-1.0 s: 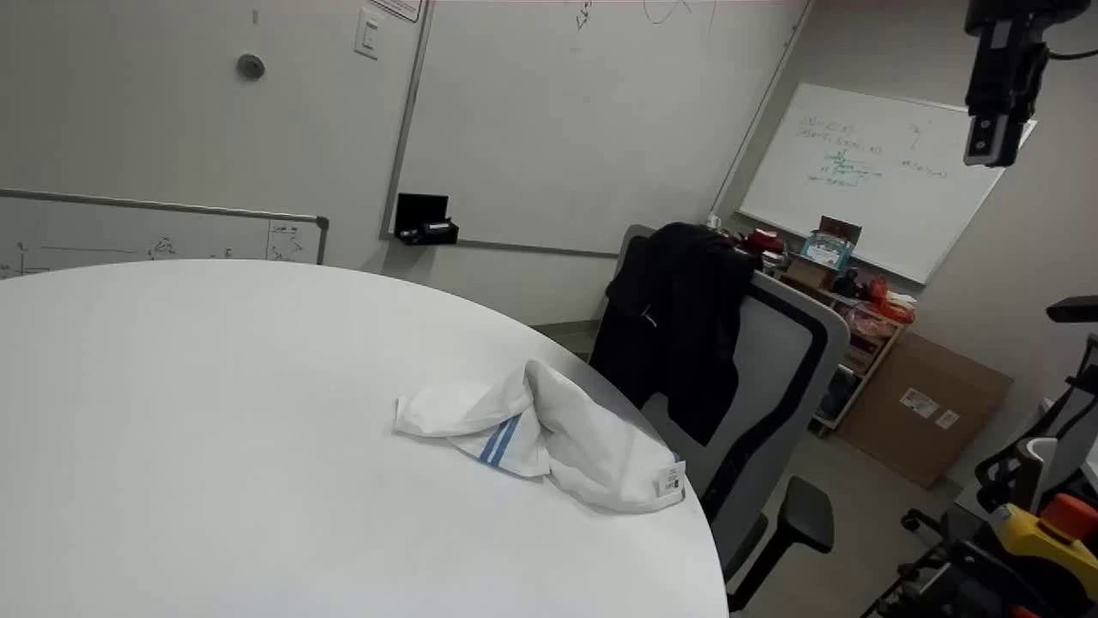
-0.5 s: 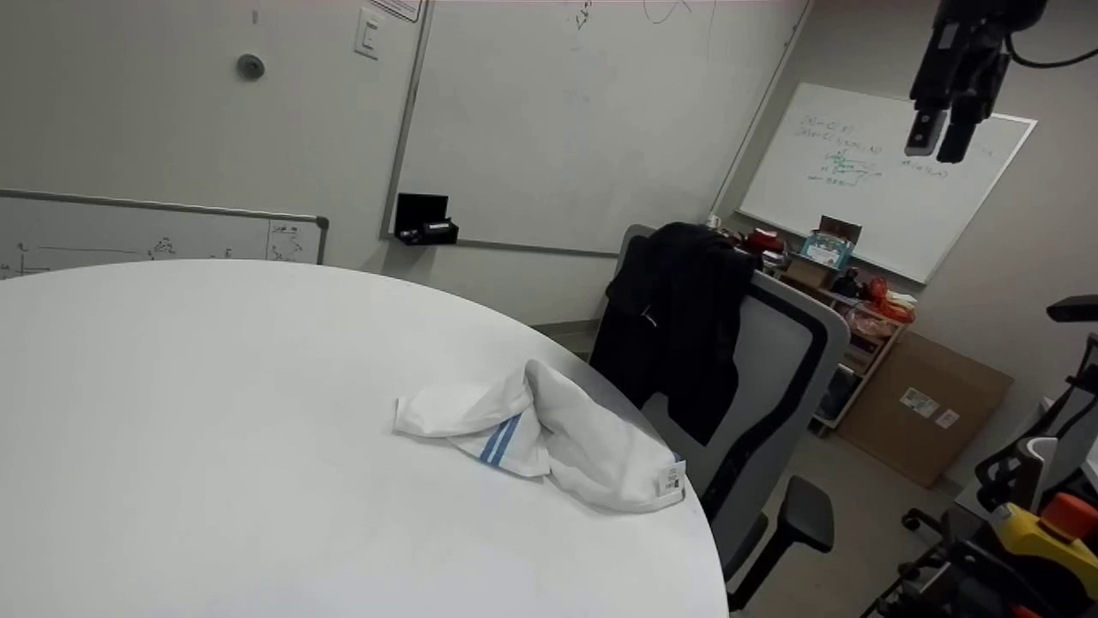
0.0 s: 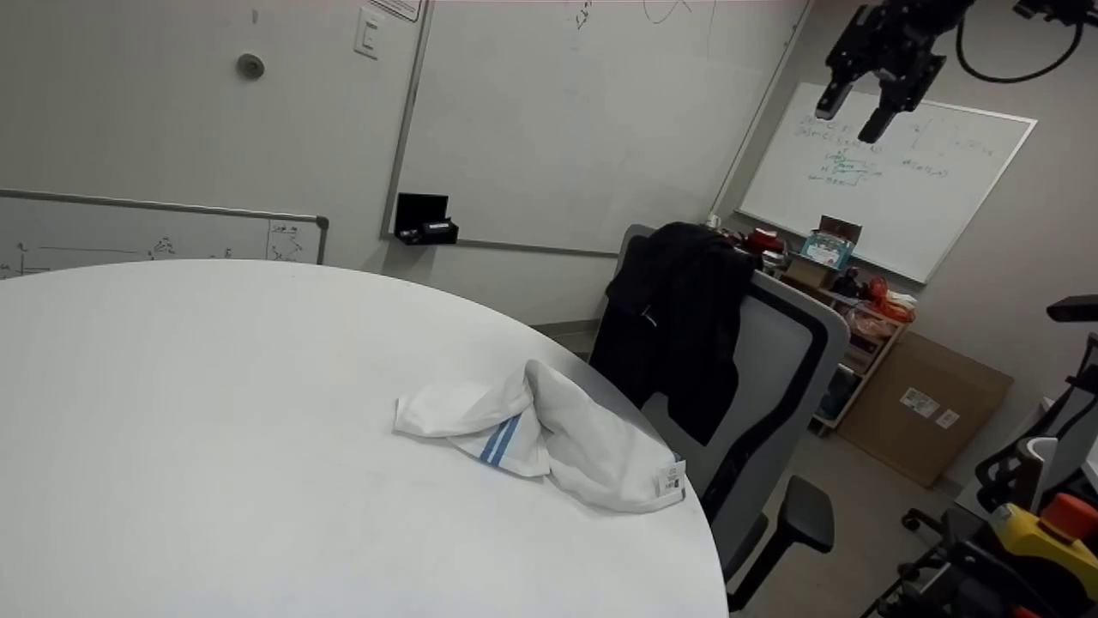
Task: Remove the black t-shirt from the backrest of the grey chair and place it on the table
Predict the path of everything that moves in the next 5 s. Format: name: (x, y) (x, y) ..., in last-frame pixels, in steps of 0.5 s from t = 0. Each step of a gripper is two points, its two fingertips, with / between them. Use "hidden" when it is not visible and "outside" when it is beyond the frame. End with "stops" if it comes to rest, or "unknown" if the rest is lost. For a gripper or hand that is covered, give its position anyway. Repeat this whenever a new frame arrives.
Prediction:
black t-shirt: (674, 323) (674, 323) (674, 323) (674, 323) (676, 323) (675, 324) (692, 309) (713, 290) (802, 328) (878, 398) (752, 450)
robot gripper: (822, 117)/(866, 141) (748, 157)/(799, 183) (724, 193)/(778, 218) (704, 230)/(760, 252) (704, 249)/(749, 265) (714, 245)/(733, 251) (737, 205)/(752, 209) (765, 157)/(781, 162) (870, 141)/(886, 144) (962, 166)/(976, 165) (834, 260)/(850, 255)

